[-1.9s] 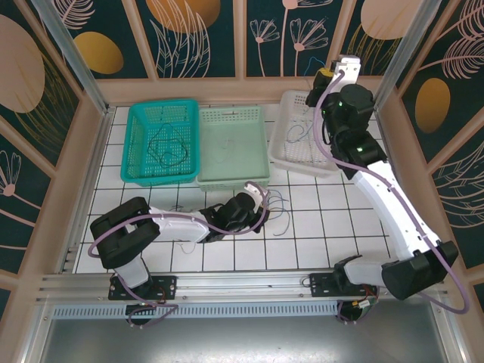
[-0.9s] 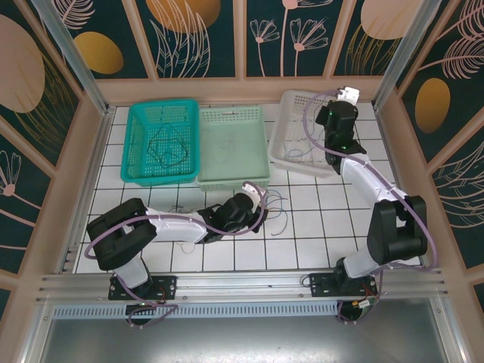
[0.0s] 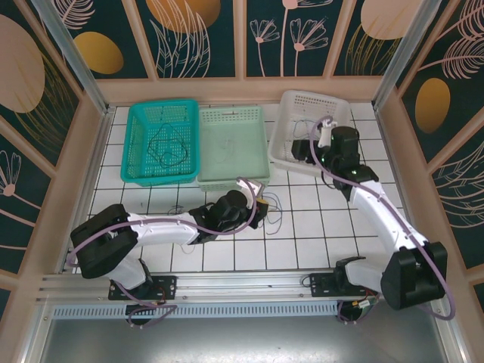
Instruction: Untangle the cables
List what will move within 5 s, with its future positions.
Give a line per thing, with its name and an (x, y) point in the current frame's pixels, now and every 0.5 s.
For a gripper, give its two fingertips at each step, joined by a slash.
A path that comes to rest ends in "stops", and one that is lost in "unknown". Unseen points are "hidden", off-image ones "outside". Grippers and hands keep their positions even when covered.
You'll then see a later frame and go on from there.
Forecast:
blue cable: (271, 213) (271, 214) (270, 215) (270, 216) (270, 216) (273, 212) (275, 209) (290, 177) (306, 144) (310, 136) (305, 144)
black cable: (268, 207) (265, 209) (261, 212) (259, 212) (259, 212) (261, 213) stops
robot's left gripper: (265, 203)/(267, 204) (254, 201)/(262, 205) (246, 216)/(254, 221) (243, 221)/(251, 226) (241, 220)/(250, 225) (255, 222)/(264, 230) (267, 227)/(267, 228) (261, 227)/(261, 227) stops
robot's right gripper: (296, 143)/(314, 143) (274, 189)/(287, 189) (263, 198)/(276, 196) (258, 203)/(268, 201) (260, 208)/(264, 206) (263, 198)/(263, 198) (269, 196)/(270, 195) (284, 138)/(284, 138) (313, 89)/(313, 89) (317, 89)/(317, 89) (304, 113)/(325, 115)

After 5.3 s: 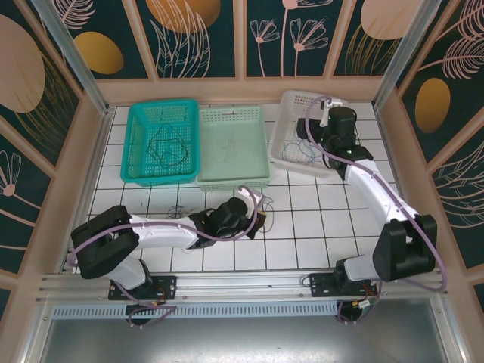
black cable: (265, 212) (265, 189) (209, 144) (189, 143) (169, 142) stops
black cable: (182, 223) (182, 223) (182, 223) (182, 223) (182, 223) (182, 223) (183, 223) (187, 221) (205, 216) (218, 225) (227, 227)
white cable: (187, 225) (187, 225) (187, 225) (187, 225) (187, 225) (187, 225) (187, 225) (192, 222) (203, 210) (215, 198) (222, 179)
white cable: (182, 231) (182, 231) (182, 231) (182, 231) (182, 231) (182, 231) (183, 231) (188, 230) (206, 226) (214, 229) (219, 230)
robot's left gripper: (265, 215)/(265, 216) (262, 187)/(263, 187) (209, 129)/(210, 129) (158, 113)/(159, 113) (164, 123)/(168, 123) (150, 138)/(175, 130) (144, 147)/(169, 139) (146, 154)/(170, 147) (165, 162)/(184, 159) (191, 187)/(206, 187) (195, 190)/(210, 190)
robot's right gripper: (303, 121)/(325, 123) (304, 151)/(324, 153) (286, 170)/(305, 169) (261, 186)/(275, 181) (226, 213)/(238, 203) (202, 223)/(211, 212) (194, 225)/(200, 219) (201, 212)/(201, 212) (210, 198)/(210, 198) (219, 187)/(219, 187) (227, 159)/(227, 159)

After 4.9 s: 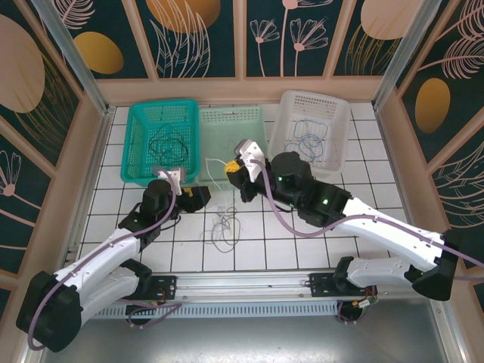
black cable: (225, 228) (234, 221) (236, 221) (240, 218) (246, 213) stops
white cable: (222, 184) (225, 159) (230, 148) (239, 139) (246, 135) (255, 131) (258, 129) (257, 124) (256, 117) (255, 110) (249, 106)
white cable: (218, 231) (226, 225) (227, 224) (232, 220) (241, 215) (246, 214) (246, 213) (245, 212) stops
robot's left gripper: (194, 190)/(209, 189) (198, 191)/(212, 190) (209, 193)/(223, 194) (222, 190)/(235, 195) (234, 190)/(243, 195) (243, 192)/(253, 198) (248, 198)/(259, 205) (253, 200)/(262, 204) (251, 204)/(258, 206) (242, 199)/(255, 204) (208, 196)/(231, 200)
robot's right gripper: (226, 168)/(227, 168) (231, 140)/(232, 140) (238, 130)/(239, 130) (250, 118)/(251, 118) (265, 114)/(266, 114) (271, 111)/(271, 111) (272, 110)/(272, 109) (275, 106)/(275, 106) (307, 75)/(307, 75) (278, 71)/(279, 70) (262, 83)/(262, 83)

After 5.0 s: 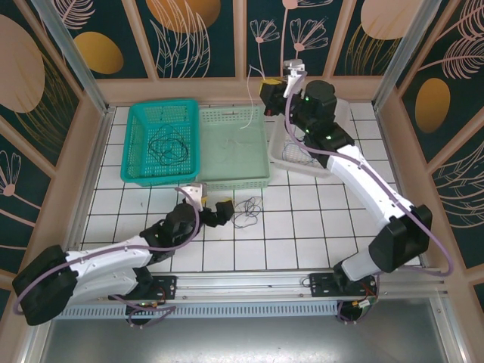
black cable: (247, 211) (247, 211) (247, 211) (247, 211) (247, 211) (248, 210) (250, 209) (254, 207) (255, 203) (254, 198) (252, 192)
white cable: (249, 106) (235, 134) (238, 146) stops
white cable: (242, 211) (242, 211) (242, 211) (242, 211) (243, 211) (245, 211) (247, 211) (250, 212) (249, 214) (246, 221) (243, 223)
robot's left gripper: (208, 196)/(231, 200) (194, 198)/(218, 197) (193, 198)/(217, 197) (216, 202)/(236, 207) (238, 203)/(253, 210) (245, 203)/(256, 208) (249, 201)/(250, 201) (251, 194)/(251, 194) (252, 188)/(252, 188) (251, 184)/(251, 184) (240, 175)/(240, 175)
robot's right gripper: (261, 83)/(262, 83) (244, 111)/(245, 111) (236, 124)/(246, 123) (252, 147)/(266, 144) (272, 176)/(286, 175) (274, 174)/(286, 174) (273, 185)/(284, 186) (257, 199)/(270, 197) (254, 197)/(269, 194) (254, 194)/(268, 193) (262, 197)/(273, 197)

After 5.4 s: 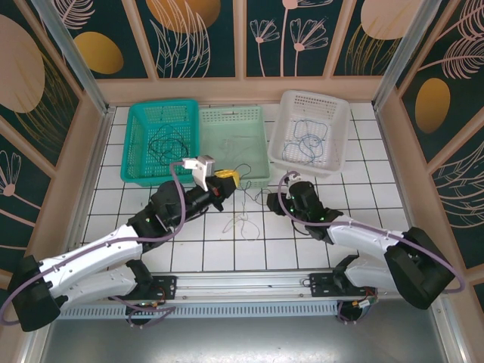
black cable: (250, 187) (247, 185) (244, 184) (244, 182) (245, 182) (244, 179) (233, 154) (178, 141) (169, 144) (171, 149) (169, 149)
white cable: (241, 224) (240, 224) (240, 225) (240, 225) (240, 225) (240, 225) (240, 223) (242, 222) (244, 222) (247, 220) (246, 208)
robot's left gripper: (237, 173)/(238, 174) (239, 173)/(240, 173) (240, 171)/(241, 171) (240, 167)/(241, 167) (240, 167)/(241, 167) (240, 165)/(241, 166) (224, 138)/(225, 138) (177, 112)/(178, 112) (152, 111)/(155, 110) (157, 130)/(170, 127) (159, 139)/(185, 133)
robot's right gripper: (270, 196)/(277, 196) (269, 195)/(284, 194) (269, 200)/(282, 197) (259, 219)/(271, 213) (246, 222)/(258, 215) (242, 215)/(247, 212) (249, 216)/(250, 215) (253, 214)/(253, 214) (253, 213)/(253, 213) (255, 212)/(256, 212) (240, 192)/(240, 192)

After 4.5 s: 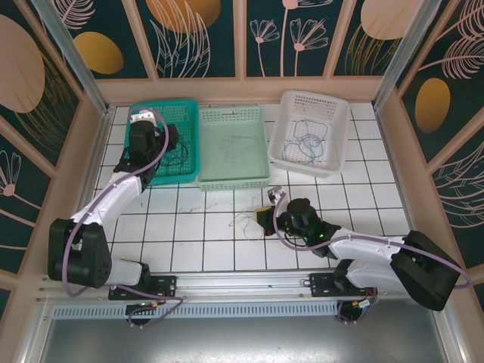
white cable: (247, 220) (246, 208) (236, 153) (230, 137) (239, 140) (232, 138) (236, 141) (235, 141) (233, 139) (232, 136) (231, 132)
robot's left gripper: (157, 131)/(171, 127) (159, 139)/(185, 133) (157, 149)/(182, 144) (198, 158)/(218, 165) (208, 155)/(227, 169) (220, 158)/(236, 176) (222, 151)/(238, 168) (231, 152)/(244, 167) (233, 154)/(234, 155) (218, 151)/(219, 151) (197, 150)/(197, 150)
robot's right gripper: (255, 212)/(256, 212) (239, 191)/(240, 191) (241, 135)/(241, 135) (239, 126)/(239, 126) (239, 120)/(240, 120) (241, 119)/(241, 118) (240, 122)/(240, 122) (240, 122)/(240, 122) (241, 120)/(242, 120) (260, 115)/(261, 115) (262, 117)/(262, 117)

